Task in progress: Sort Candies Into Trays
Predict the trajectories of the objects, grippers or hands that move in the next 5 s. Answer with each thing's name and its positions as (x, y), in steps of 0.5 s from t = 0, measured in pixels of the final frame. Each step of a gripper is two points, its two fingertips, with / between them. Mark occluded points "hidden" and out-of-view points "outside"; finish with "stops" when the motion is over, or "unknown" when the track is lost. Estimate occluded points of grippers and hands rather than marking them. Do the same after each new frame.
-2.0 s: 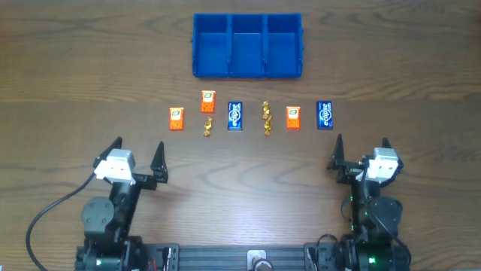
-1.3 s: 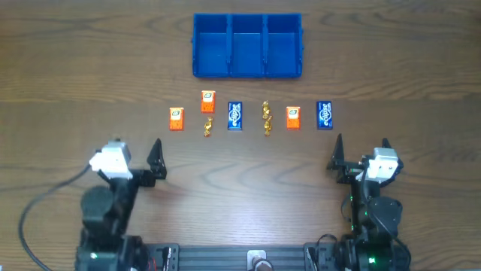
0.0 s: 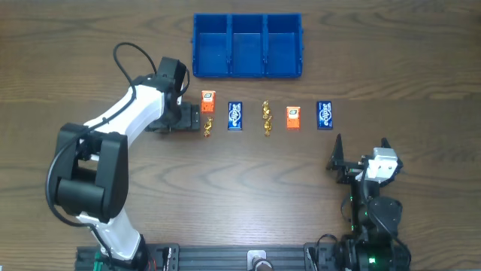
orange Tic Tac box: hidden (177, 115) hidden hidden (213, 60) hidden hidden hidden hidden (213, 60) (213, 60)
robot's left gripper: (168, 118)/(199, 119) (179, 117)/(188, 117) (193, 14)/(206, 13) (210, 36)/(221, 36) (200, 31)/(235, 30) (195, 94)/(224, 93) (201, 99)/(228, 99) (203, 100)/(224, 101) (213, 95)/(224, 96) (216, 16)/(230, 16) (208, 37)/(220, 37)

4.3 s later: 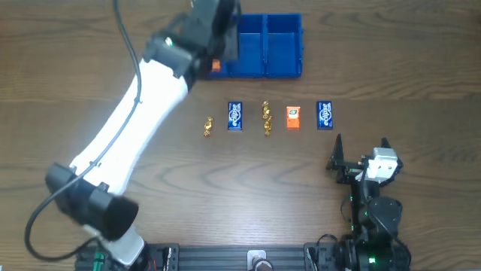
orange Tic Tac box: (293, 118) (293, 118) (293, 118) (293, 118) hidden hidden hidden hidden hidden hidden (213, 60)
robot's left gripper: (222, 30)/(236, 31) (209, 38)/(221, 37) (205, 37)/(225, 37) (252, 46)/(285, 47) (284, 109)/(313, 111) (289, 115)/(314, 115) (296, 116)/(307, 117) (279, 55)/(293, 55) (209, 24)/(222, 24) (212, 37)/(224, 38) (199, 35)/(233, 36)

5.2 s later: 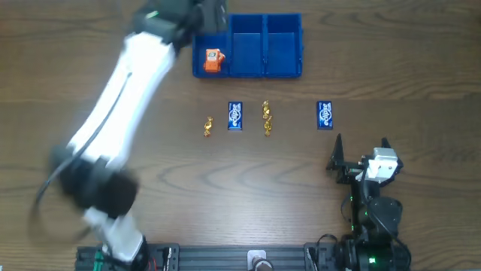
blue Eclipse gum pack: (324, 115) (324, 115) (324, 115) (324, 115) (324, 115) (324, 115) (324, 115) (324, 115) hidden hidden (325, 100)
robot's left gripper: outside (75, 63)/(128, 56) (87, 125)/(135, 127) (124, 132)/(164, 141) stops
robot's right gripper: (342, 133)/(383, 137) (342, 133)/(383, 137) (342, 133)/(383, 137) (342, 133)/(383, 137) (342, 133)/(383, 137) (342, 127)/(383, 131) (330, 87)/(370, 92) (315, 111)/(349, 115) (307, 118)/(340, 118) (315, 118)/(329, 118) (318, 96)/(330, 97)

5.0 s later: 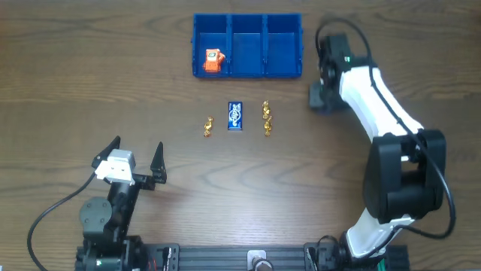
blue Eclipse gum pack: (325, 100) hidden hidden hidden hidden (249, 55) (249, 55) (249, 55) hidden hidden hidden
robot's right gripper: (318, 96)/(330, 97) (259, 14)/(273, 14) (241, 34)/(253, 33) (226, 29)/(262, 29) (218, 63)/(260, 60) (217, 117)/(252, 119) (219, 120)/(251, 122) (232, 117)/(248, 118) (236, 117)/(247, 118) (246, 14)/(258, 15) (243, 37)/(254, 36)

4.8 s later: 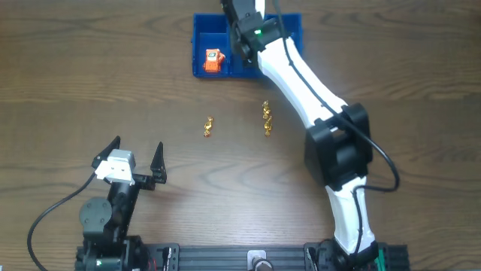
robot's right gripper: (246, 32)/(257, 31) (238, 38)/(257, 37) (223, 20)/(263, 18) (189, 112)/(225, 106) (190, 121)/(223, 121) (199, 122)/(221, 123) (201, 120)/(216, 121) (205, 121)/(212, 122) (231, 69)/(236, 70) (286, 28)/(291, 28) (283, 35)/(292, 36)

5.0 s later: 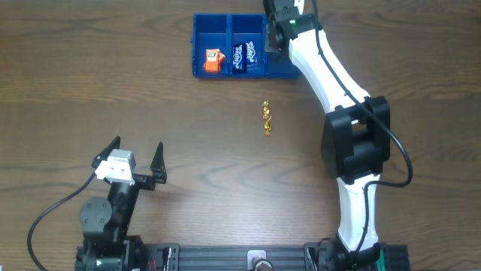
gold-wrapped candy: (268, 126) (268, 126) hidden hidden hidden hidden hidden hidden hidden (278, 62) (278, 62)
robot's right gripper: (283, 35)/(292, 36) (264, 39)/(306, 41) (253, 126)/(286, 126) (253, 123)/(282, 124) (260, 122)/(272, 123) (273, 123)/(277, 124) (287, 29)/(292, 29) (282, 40)/(296, 40) (255, 71)/(278, 71) (256, 104)/(275, 105) (261, 105)/(276, 108)

